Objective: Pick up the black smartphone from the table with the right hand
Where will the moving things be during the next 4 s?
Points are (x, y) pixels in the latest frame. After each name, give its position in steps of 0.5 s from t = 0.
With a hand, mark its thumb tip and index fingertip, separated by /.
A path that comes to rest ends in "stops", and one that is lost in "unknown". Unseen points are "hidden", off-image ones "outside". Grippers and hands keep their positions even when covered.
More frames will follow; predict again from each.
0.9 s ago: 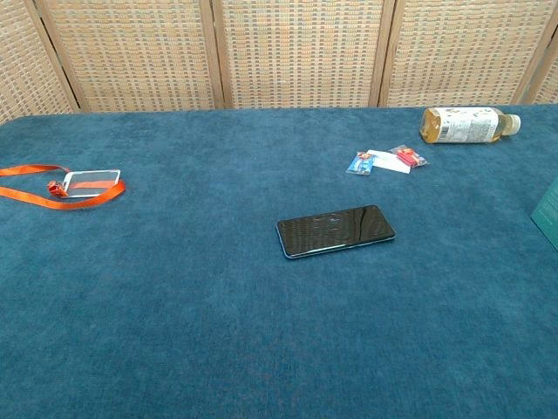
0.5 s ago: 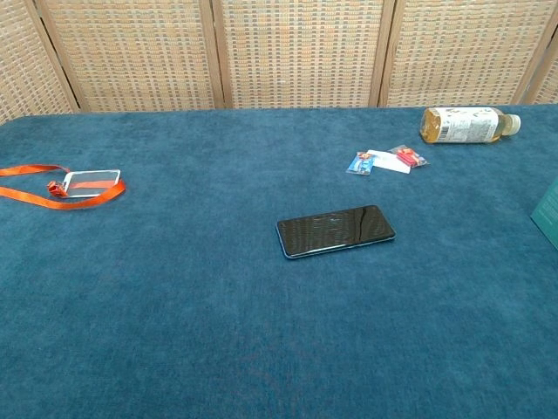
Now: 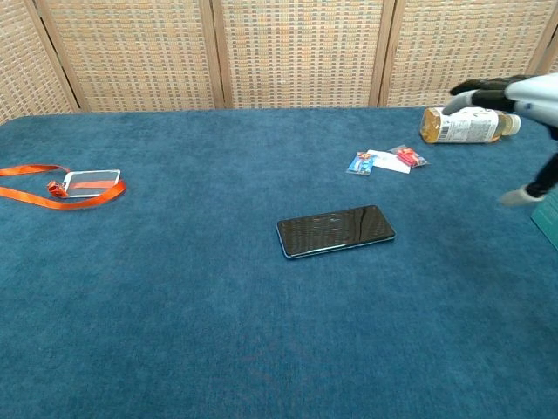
black smartphone with light blue back: (336, 231) (336, 231) (336, 231) (335, 231) (334, 230) (315, 201) (304, 204) (297, 205) (297, 205)
right robot hand: (503, 200)/(445, 112) (385, 245)/(331, 180) (368, 248)/(320, 196) (358, 250)/(313, 207) (354, 251)/(311, 212) (323, 192)/(303, 185) (293, 169)/(272, 154) (305, 155)/(276, 112) (351, 155)/(310, 78)

